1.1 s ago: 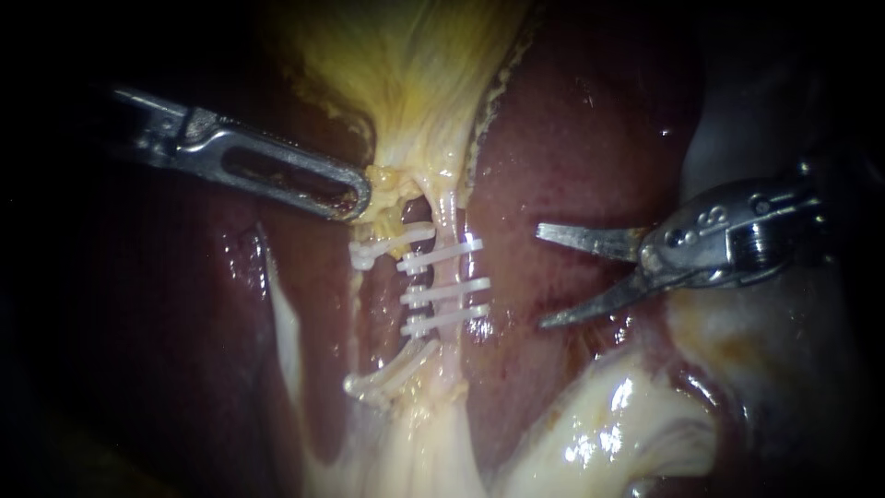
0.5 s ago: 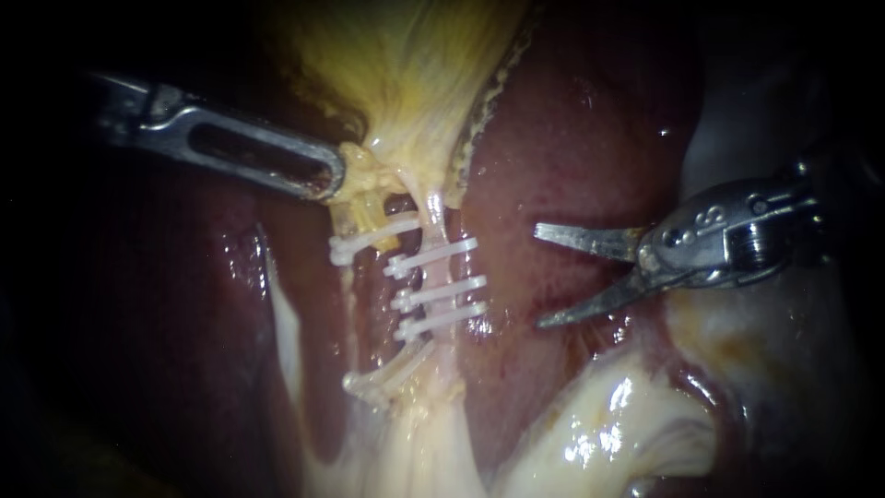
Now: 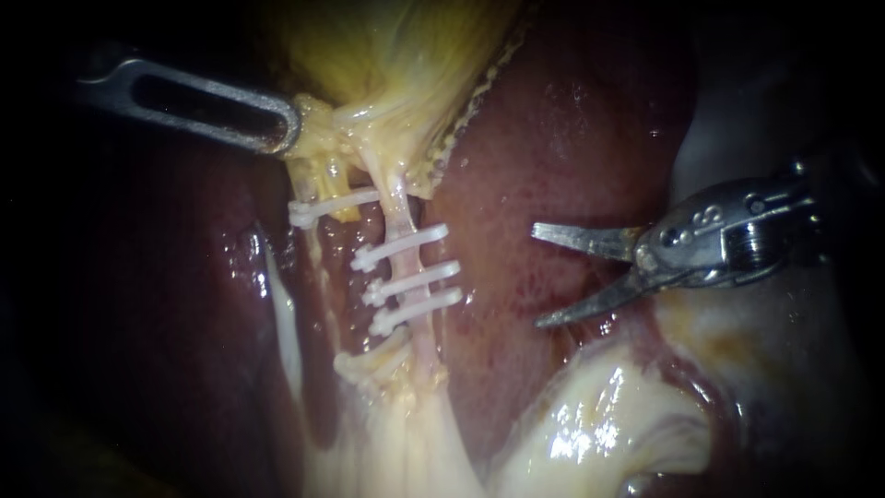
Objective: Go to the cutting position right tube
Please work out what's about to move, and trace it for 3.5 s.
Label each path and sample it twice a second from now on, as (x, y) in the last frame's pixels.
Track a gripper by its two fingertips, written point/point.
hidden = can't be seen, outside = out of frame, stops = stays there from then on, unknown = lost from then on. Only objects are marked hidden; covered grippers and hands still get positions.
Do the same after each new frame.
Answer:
yellow tube stump with white clip: (332, 192) (335, 195) (340, 199) (342, 201) stops
left gripper: (299, 122)/(292, 141) (301, 126)/(294, 145) (306, 133)/(299, 152) (309, 137)/(302, 156) (309, 140)/(302, 158) (310, 141)/(303, 159) stops
right gripper: (532, 231)/(536, 325) (519, 235)/(516, 323) (495, 233)/(484, 307) (472, 233)/(454, 296) (451, 239)/(428, 293) (427, 251)/(400, 301) (399, 260)/(368, 307) (383, 261)/(348, 308)

